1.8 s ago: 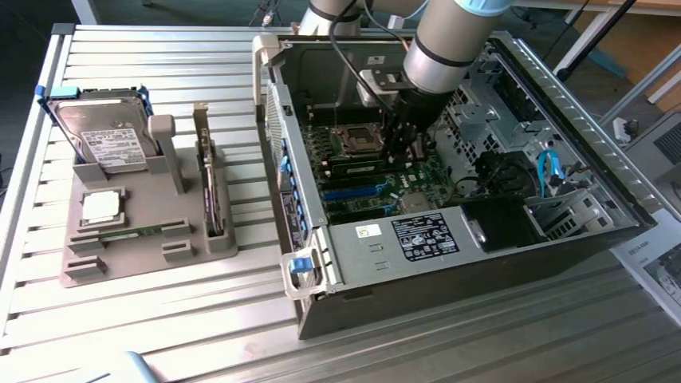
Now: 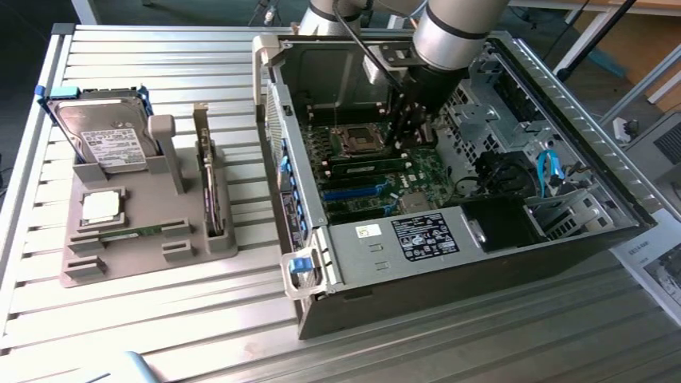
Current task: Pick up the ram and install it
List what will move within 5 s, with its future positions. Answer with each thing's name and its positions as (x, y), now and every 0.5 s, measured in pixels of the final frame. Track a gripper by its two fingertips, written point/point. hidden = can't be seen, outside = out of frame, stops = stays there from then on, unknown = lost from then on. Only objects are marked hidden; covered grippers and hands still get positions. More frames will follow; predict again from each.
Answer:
black robot gripper: (392, 154)/(392, 151) (393, 150)/(393, 146) (395, 145)/(395, 142) (397, 142)/(397, 139) (398, 139)/(398, 136) (400, 135)/(400, 132) (401, 132)/(401, 129) (402, 129)/(402, 126) (403, 126)/(403, 123) stops

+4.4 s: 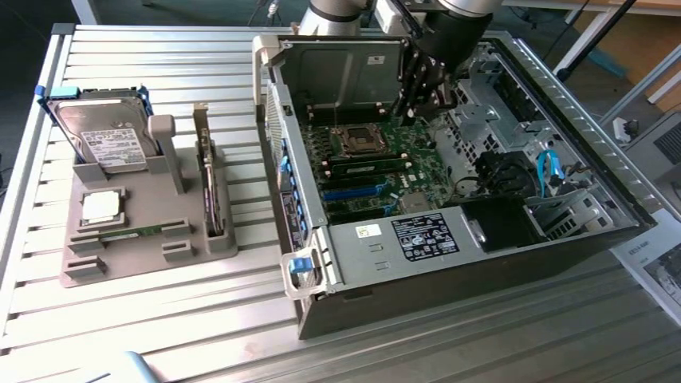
black robot gripper: (403, 123)/(403, 120) (403, 123)/(403, 119) (403, 122)/(403, 119) (403, 121)/(403, 118) (403, 121)/(403, 117) (403, 120)/(403, 117) (403, 120)/(403, 117) (406, 120)/(406, 117) (410, 120)/(410, 117) (420, 120)/(420, 117) (425, 120)/(425, 117)

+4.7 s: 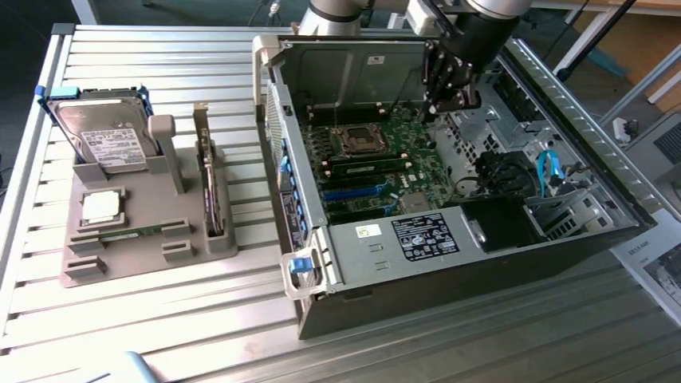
black robot gripper: (424, 120)/(424, 117) (426, 120)/(426, 117) (428, 121)/(428, 118) (426, 126)/(426, 122) (424, 130)/(424, 127) (422, 135)/(422, 131) (419, 139)/(419, 136) (416, 145)/(416, 142) (414, 149)/(414, 146) (412, 152)/(412, 149) (411, 155)/(411, 151)

